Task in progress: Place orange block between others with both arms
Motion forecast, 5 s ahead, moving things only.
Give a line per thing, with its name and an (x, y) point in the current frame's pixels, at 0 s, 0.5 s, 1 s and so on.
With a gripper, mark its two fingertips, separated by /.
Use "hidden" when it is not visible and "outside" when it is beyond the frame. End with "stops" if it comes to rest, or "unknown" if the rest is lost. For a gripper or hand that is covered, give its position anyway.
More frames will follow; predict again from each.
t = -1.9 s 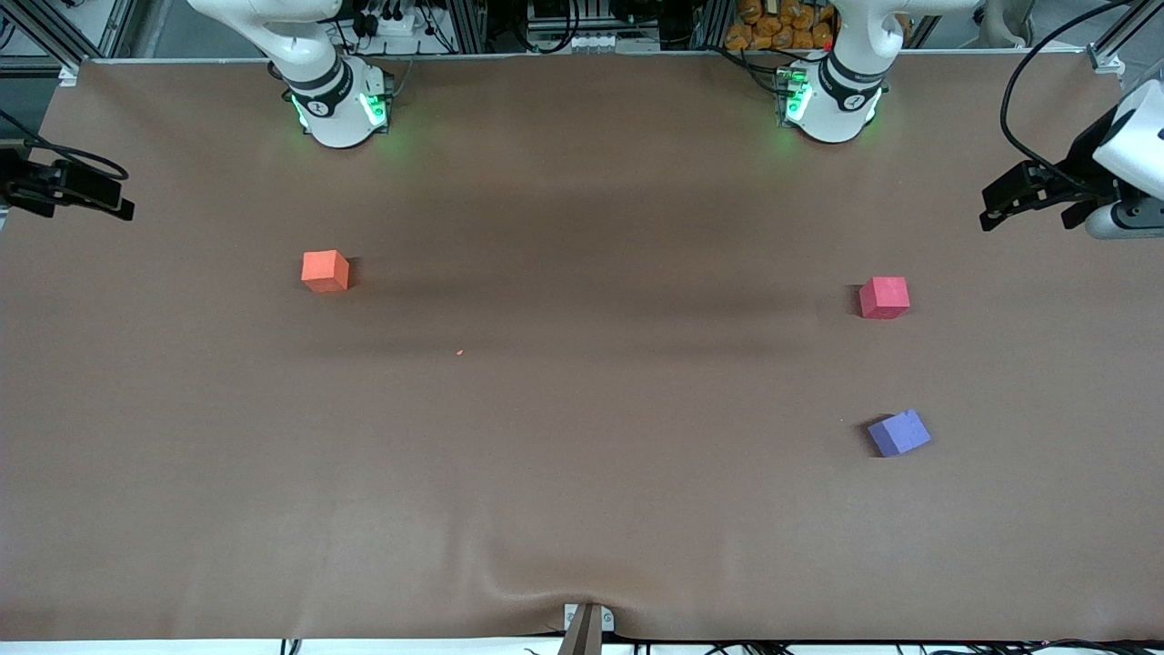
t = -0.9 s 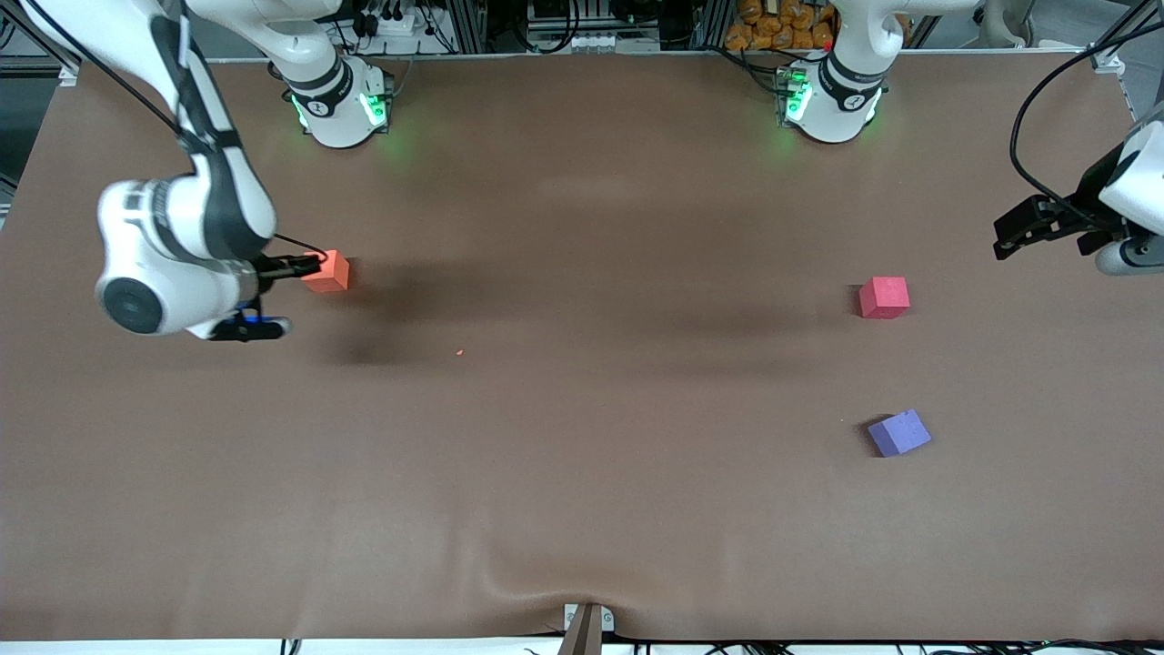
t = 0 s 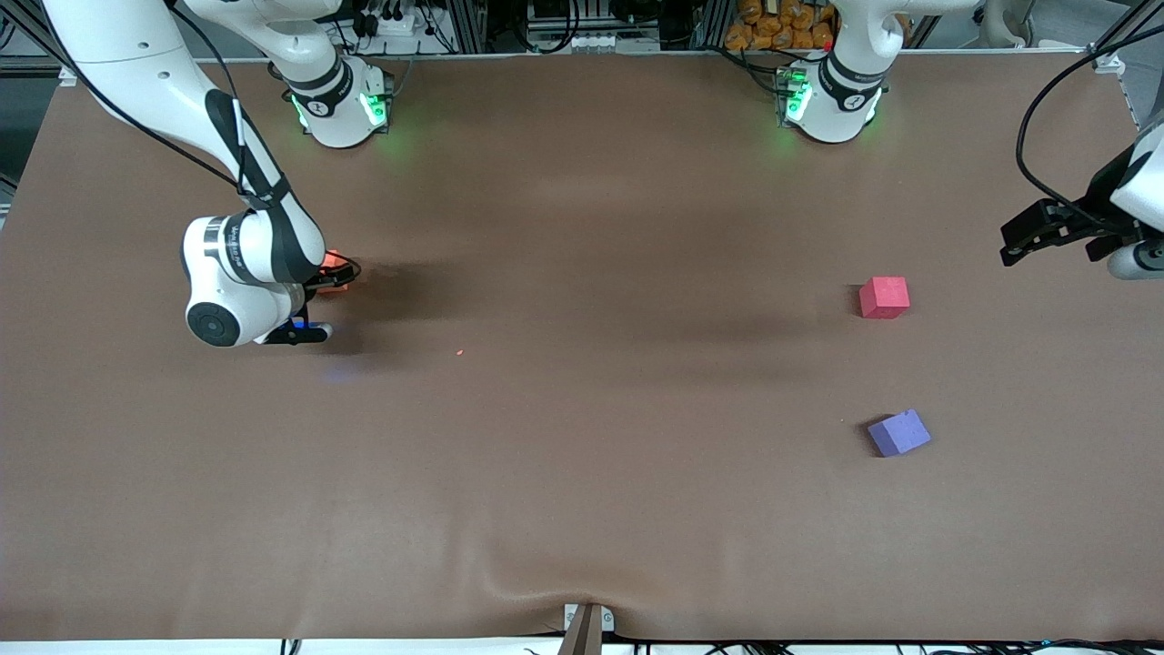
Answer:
orange block: (326, 271) (334, 276) (398, 339) (467, 401) (529, 383) (563, 355) (573, 336) stops
robot's left gripper: (1007, 260)/(1085, 255) (1031, 260)/(1108, 251) (1035, 257)/(1112, 249) (1031, 256)/(1108, 248) (1031, 255)/(1107, 247) (1031, 256)/(1107, 247) (1028, 256)/(1103, 248) (1030, 255)/(1106, 248) (1020, 258)/(1095, 251) (882, 284)/(952, 287) (653, 307)/(715, 311)
robot's right gripper: (300, 269)/(344, 267) (313, 261)/(341, 259) (355, 322)/(383, 316) (454, 390)/(481, 384) (513, 382)/(540, 380) (553, 322)/(584, 321) (506, 319)/(556, 318) (380, 369)/(435, 369) (252, 379)/(312, 374) (130, 301)/(200, 297) (56, 224)/(130, 226)

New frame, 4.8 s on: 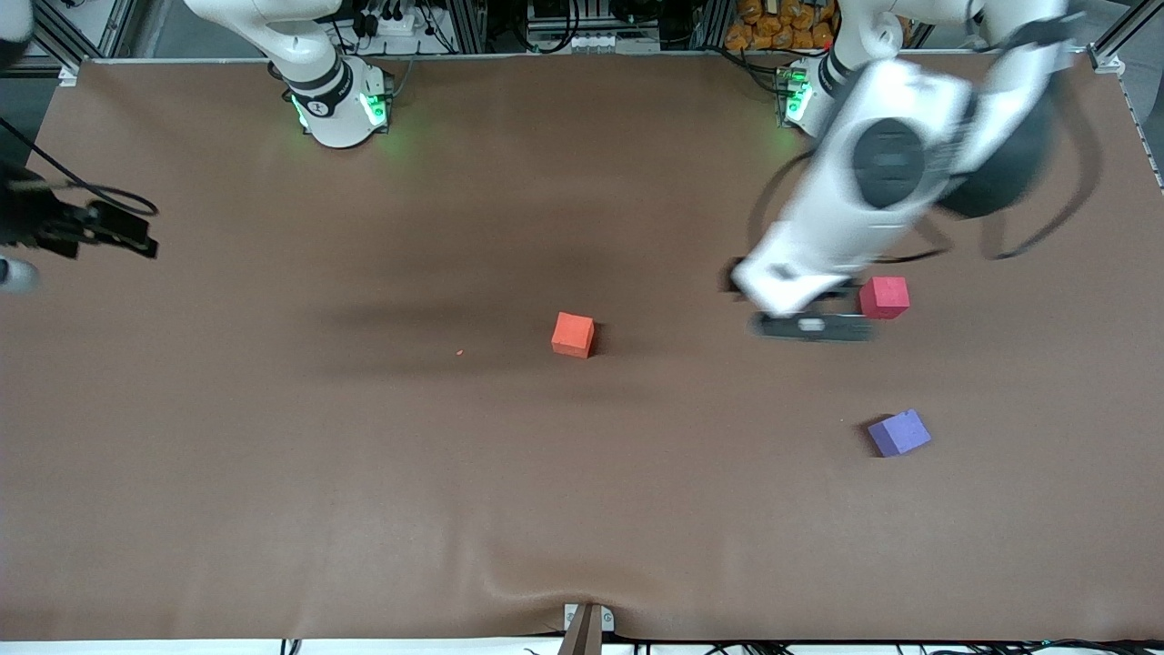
orange block: (573, 335) (573, 335) (573, 335) (573, 335) (574, 335) (596, 349) (669, 388) (832, 428) (957, 402) (955, 387) (931, 373)
robot's left gripper: (747, 295)/(812, 299) (579, 324)/(634, 332) (536, 315)/(585, 323) (543, 321)/(591, 328) (551, 324)/(594, 330) (566, 335)/(595, 338) (645, 401)/(677, 398) (822, 421)/(857, 415) (950, 394)/(983, 394) (945, 383)/(976, 384) (917, 366)/(946, 367)
robot's right gripper: (80, 252)/(153, 252) (48, 197)/(122, 205) (40, 196)/(110, 203) (24, 194)/(95, 203) (6, 191)/(78, 201) (10, 191)/(81, 200) (31, 195)/(104, 201) (19, 194)/(94, 202) (18, 193)/(93, 202) (35, 195)/(112, 201) (36, 195)/(113, 201)

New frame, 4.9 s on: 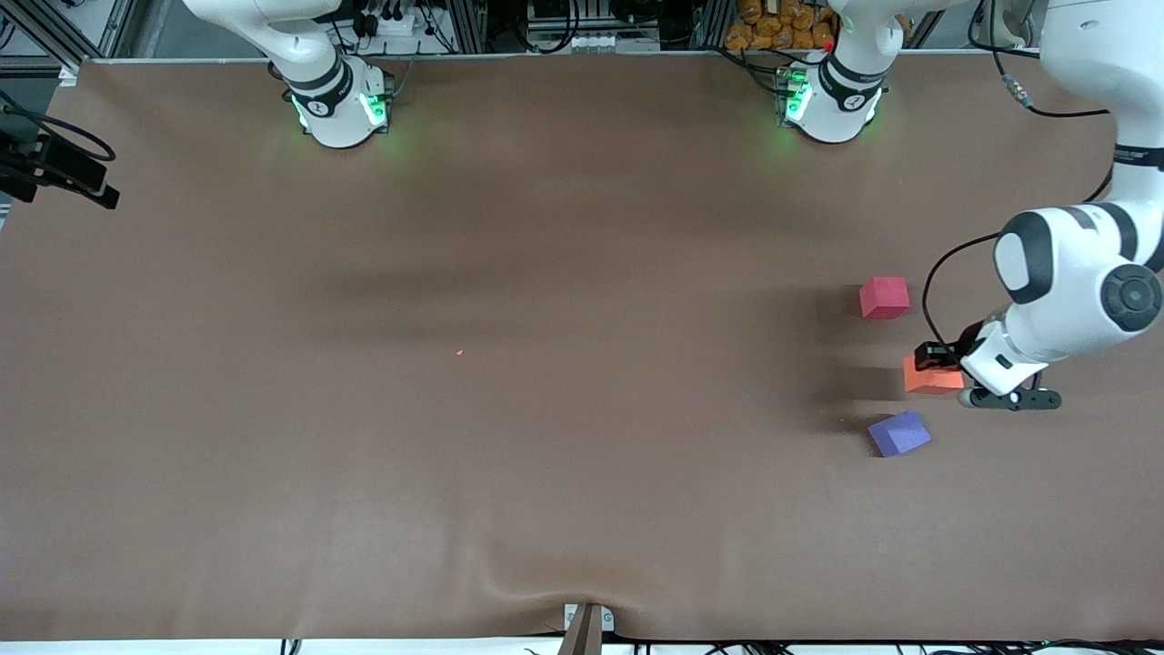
orange block: (933, 373) (915, 370) (903, 371) (893, 377) (887, 378) (886, 374) (887, 366) stops
robot's left gripper: (919, 366)/(949, 367) (899, 362)/(927, 363) (890, 366)/(918, 367) (881, 367)/(909, 368) (872, 376)/(899, 375) (872, 372)/(900, 371) (874, 361)/(901, 360) (876, 360)/(903, 358) (879, 364)/(921, 361) (932, 369)/(988, 365) (1003, 283)/(1076, 282)
robot's right gripper: (36, 195)/(113, 201) (36, 195)/(113, 201) (41, 192)/(118, 198) (42, 198)/(121, 205) (47, 210)/(126, 216) (57, 210)/(135, 215) stops

